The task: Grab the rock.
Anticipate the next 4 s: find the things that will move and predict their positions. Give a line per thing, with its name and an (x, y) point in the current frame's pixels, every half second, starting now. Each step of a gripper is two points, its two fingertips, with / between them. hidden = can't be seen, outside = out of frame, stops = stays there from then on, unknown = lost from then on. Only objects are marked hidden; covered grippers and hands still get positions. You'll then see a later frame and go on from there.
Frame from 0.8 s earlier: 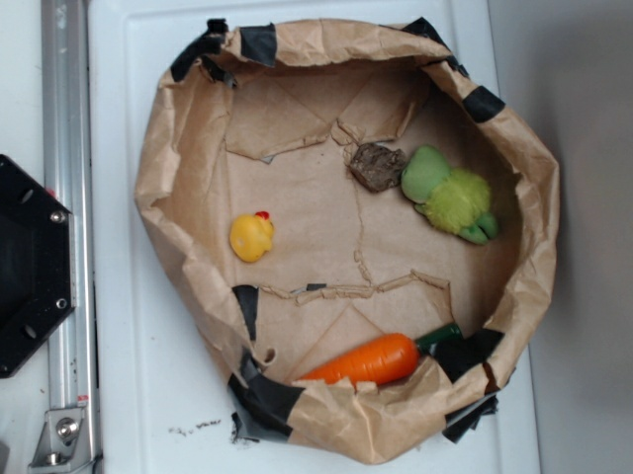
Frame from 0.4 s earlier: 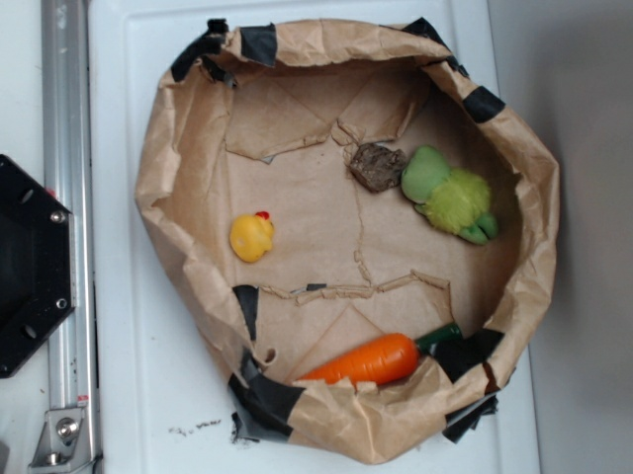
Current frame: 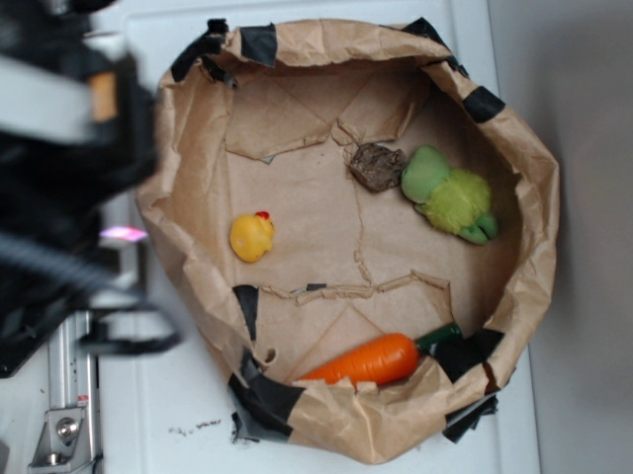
robot's right gripper: (130, 105)/(134, 257) (336, 66)/(324, 181) (333, 93)/(322, 192) (355, 89)/(343, 184) (377, 118)/(360, 208) (401, 126)/(378, 209) (406, 101)/(388, 184) (403, 106)/(390, 173) (347, 96)/(358, 171)

